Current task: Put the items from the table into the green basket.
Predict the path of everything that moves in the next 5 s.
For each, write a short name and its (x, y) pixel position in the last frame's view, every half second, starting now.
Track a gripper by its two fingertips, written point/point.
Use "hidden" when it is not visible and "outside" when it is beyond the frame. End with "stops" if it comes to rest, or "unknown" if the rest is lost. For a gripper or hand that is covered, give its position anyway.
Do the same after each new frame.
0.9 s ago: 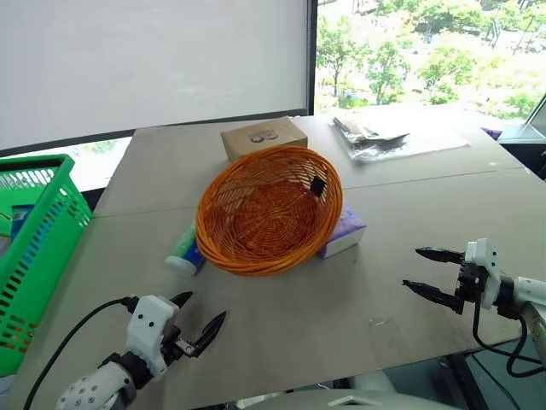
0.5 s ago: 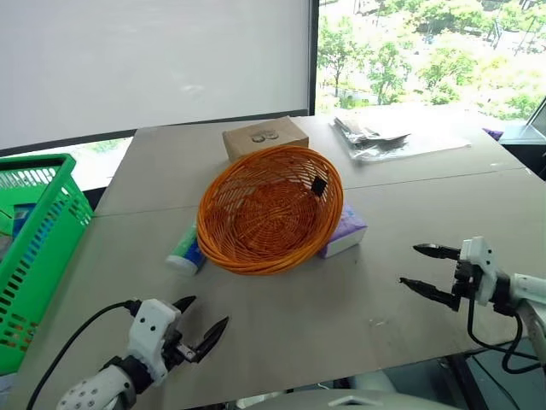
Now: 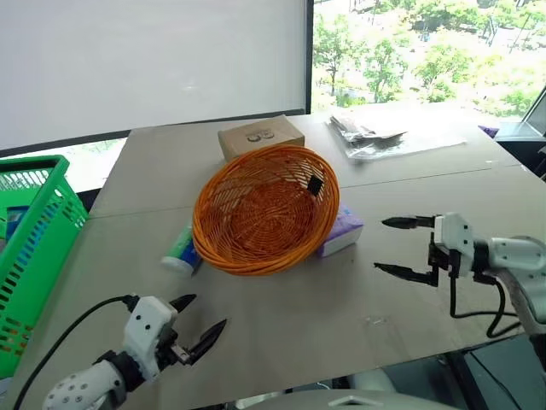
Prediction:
orange wicker basket: (265, 209) (276, 208) (349, 179) (422, 150) (478, 141) (477, 158) (466, 159) (470, 163) (481, 170) (488, 174) (477, 167)
green and blue toothpaste pack: (190, 244) (200, 238) (210, 233) (221, 229) (222, 226) (217, 227) (214, 229) (157, 235) (62, 246) (27, 241) hidden
purple tissue pack: (328, 224) (340, 224) (347, 224) (355, 225) (356, 225) (351, 224) (346, 224) (350, 225) (359, 227) (365, 228) (355, 226)
left gripper: (197, 295)/(227, 319) (187, 282)/(215, 323) (202, 257)/(232, 296) (217, 232)/(250, 270) (221, 210)/(256, 242) (193, 229)/(222, 242) (192, 239)/(218, 248) outside outside outside (280, 186)/(309, 202)
right gripper: (381, 221)/(374, 265) (301, 225)/(317, 270) (355, 187)/(362, 224) (410, 149)/(407, 178) (450, 115)/(433, 144) (382, 164)/(373, 205) (358, 190)/(353, 233) (346, 179)/(340, 223) (327, 156)/(323, 203) (325, 150)/(320, 196) (368, 186)/(356, 222)

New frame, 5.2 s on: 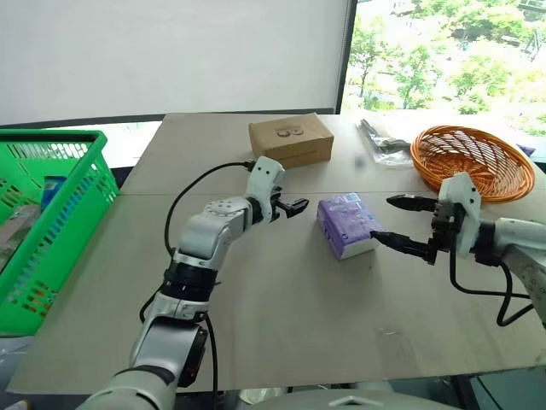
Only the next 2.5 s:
orange wicker basket: (473, 164) (444, 156) (424, 151) (412, 146) (433, 150) (471, 165)
purple tissue pack: (351, 225) (331, 221) (317, 217) (263, 196) (78, 136) (9, 201)
left gripper: (280, 186)/(309, 202) (291, 187)/(314, 199) (292, 190)/(308, 197) (251, 174)/(260, 182) (80, 102)/(87, 128) outside
right gripper: (386, 200)/(370, 233) (390, 197)/(372, 232) (386, 190)/(367, 225) (371, 178)/(354, 215) (324, 152)/(312, 196) (311, 149)/(304, 196)

